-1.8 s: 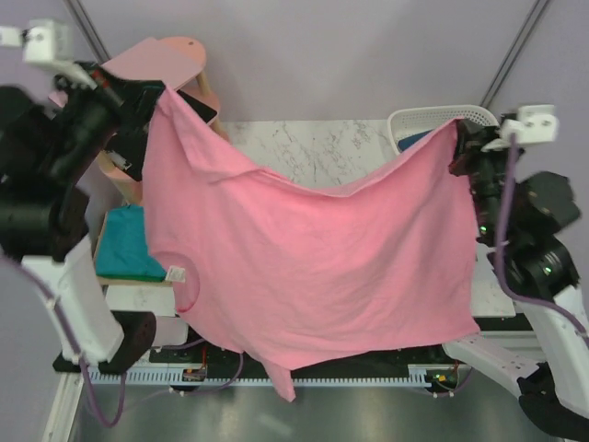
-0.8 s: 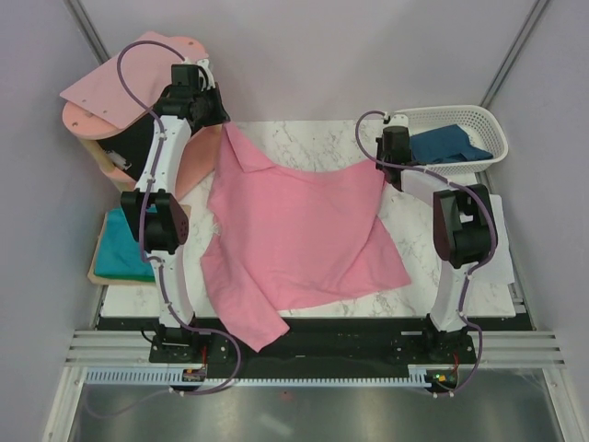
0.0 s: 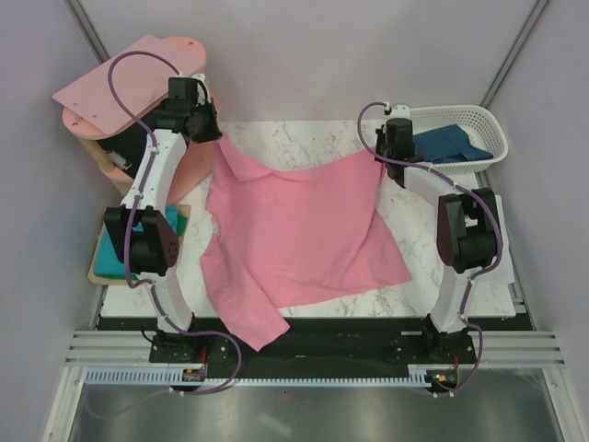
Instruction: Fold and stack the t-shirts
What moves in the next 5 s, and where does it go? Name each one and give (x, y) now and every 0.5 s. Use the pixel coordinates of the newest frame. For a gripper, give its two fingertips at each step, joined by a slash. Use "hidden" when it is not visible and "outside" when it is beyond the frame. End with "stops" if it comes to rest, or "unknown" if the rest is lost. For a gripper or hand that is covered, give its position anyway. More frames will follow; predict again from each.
pink t-shirt: (294, 237) (294, 239) (299, 242) (307, 248) (315, 254) (315, 261) (317, 257) (320, 251) (320, 253) (321, 262) (321, 266)
robot's left gripper: (220, 135)/(220, 135) (222, 154)/(222, 154) (205, 150)/(205, 150) (163, 152)/(163, 152) (164, 135)/(164, 135) (229, 160)/(229, 160) (246, 142)/(246, 142) (244, 147)/(244, 147) (235, 176)/(235, 176) (227, 198)/(227, 198) (222, 208)/(222, 208)
robot's right gripper: (383, 147)/(383, 147) (388, 157)/(388, 157) (434, 143)/(434, 143) (498, 177)/(498, 177) (500, 187)/(500, 187) (424, 201)/(424, 201) (403, 184)/(403, 184) (406, 171)/(406, 171) (414, 186)/(414, 186) (419, 206)/(419, 206) (421, 224)/(421, 224)

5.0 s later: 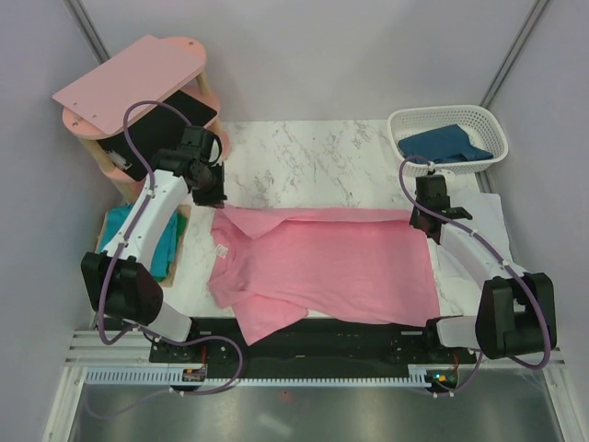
pink t-shirt: (321, 266) (321, 267) (321, 267) (325, 260) (325, 249) (322, 238) stops
robot's left gripper: (222, 206)/(222, 206) (202, 235)/(233, 232) (214, 215)/(241, 212) (234, 222)/(234, 222) (235, 212)/(235, 212) (235, 193)/(235, 193) (229, 191)/(253, 192) (234, 217)/(257, 219) (238, 220)/(261, 222) (240, 226)/(262, 228) (239, 229)/(262, 232)
robot's right gripper: (422, 220)/(422, 220) (399, 237)/(428, 245) (396, 227)/(422, 234) (404, 212)/(405, 212) (394, 201)/(418, 207) (394, 199)/(422, 205) (415, 190)/(436, 203) (414, 210)/(417, 223) (420, 200)/(425, 214) (411, 213)/(414, 225) (408, 213)/(410, 223)

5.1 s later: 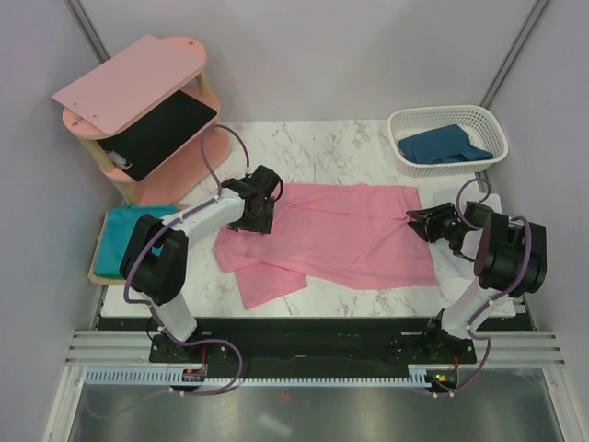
robot's left gripper: (239, 230)/(262, 232) (240, 232)/(262, 234) (240, 233)/(261, 236) (240, 237)/(261, 240) (236, 231)/(261, 234) (259, 278)/(259, 278) (264, 290)/(264, 290) (264, 290)/(264, 290) (246, 309)/(246, 309) (241, 308)/(241, 308) (256, 298)/(256, 298)
robot's right gripper: (408, 213)/(409, 222) (410, 212)/(410, 215) (415, 214)/(415, 214) (427, 197)/(427, 197) (415, 192)/(438, 206) (394, 214)/(394, 214) (343, 216)/(343, 216) (326, 204)/(326, 204) (329, 197)/(329, 197) (333, 202)/(333, 202) (341, 182)/(341, 182)

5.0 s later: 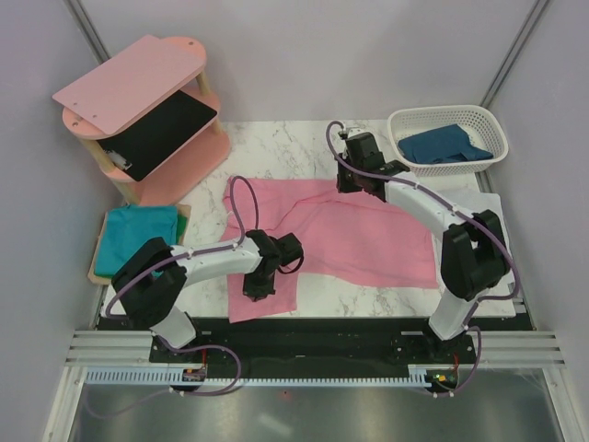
pink t-shirt: (320, 238) (319, 239) (318, 242) (318, 242) (318, 242) (318, 237) (312, 230) stops
robot's left gripper: (255, 298)/(255, 298) (259, 304)/(259, 304) (256, 326)/(256, 326) (288, 234)/(288, 234) (272, 211)/(272, 211) (269, 209)/(269, 209) (262, 199)/(262, 199) (239, 204)/(268, 204) (241, 281)/(272, 283) (245, 314)/(276, 320) (236, 316)/(267, 320)
robot's right gripper: (339, 185)/(339, 185) (348, 188)/(367, 187) (354, 201)/(382, 199) (378, 212)/(378, 212) (372, 205)/(372, 205) (364, 196)/(364, 196) (360, 188)/(360, 188) (368, 173)/(399, 174) (392, 231)/(417, 246) (405, 252)/(418, 273) (413, 268)/(416, 275)

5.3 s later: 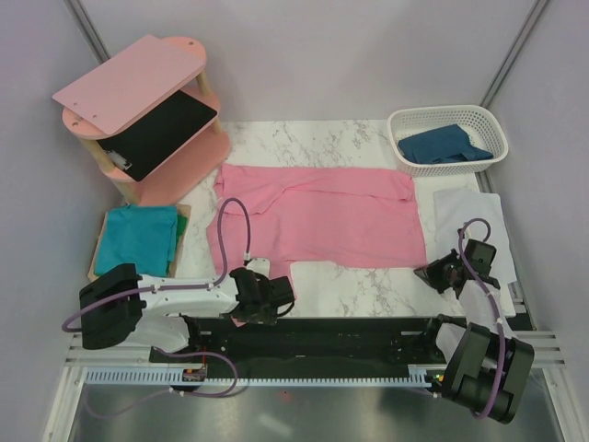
pink t-shirt: (310, 229) (310, 228) (310, 227) (311, 226) (311, 223) (312, 222) (312, 222) (312, 222) (312, 220) (313, 218) (314, 214)
robot's left gripper: (233, 314)/(264, 317) (234, 319)/(251, 321) (239, 319)/(239, 319) (252, 312)/(252, 312) (246, 298)/(246, 298) (243, 288)/(243, 288) (245, 287)/(245, 287) (246, 285)/(246, 285) (242, 282)/(242, 282) (235, 262)/(235, 262) (234, 232)/(234, 232)
robot's right gripper: (415, 270)/(415, 270) (416, 264)/(416, 264) (415, 264)/(415, 264) (416, 259)/(416, 259) (420, 254)/(420, 254) (420, 251)/(428, 260) (420, 258)/(427, 268) (417, 263)/(423, 273) (421, 263)/(421, 263) (426, 246)/(426, 246) (413, 229)/(413, 229)

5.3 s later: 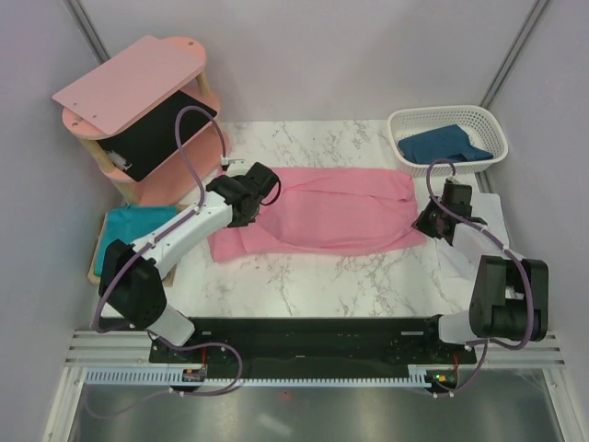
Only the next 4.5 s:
pink t-shirt: (315, 213) (315, 208) (315, 204) (315, 202) (317, 199) stops
robot's left gripper: (231, 221)/(231, 221) (229, 206)/(229, 206) (232, 186)/(232, 186) (235, 178)/(235, 178) (241, 171)/(241, 171) (242, 165)/(242, 165) (231, 170)/(257, 171) (249, 190)/(249, 190) (258, 195)/(258, 195) (261, 192)/(261, 192)
robot's right gripper: (414, 225)/(414, 225) (412, 212)/(412, 212) (411, 203)/(411, 203) (410, 201)/(410, 201) (410, 197)/(410, 197) (410, 195)/(410, 195) (391, 185)/(416, 194) (395, 184)/(423, 193) (396, 188)/(424, 197) (396, 191)/(424, 200)

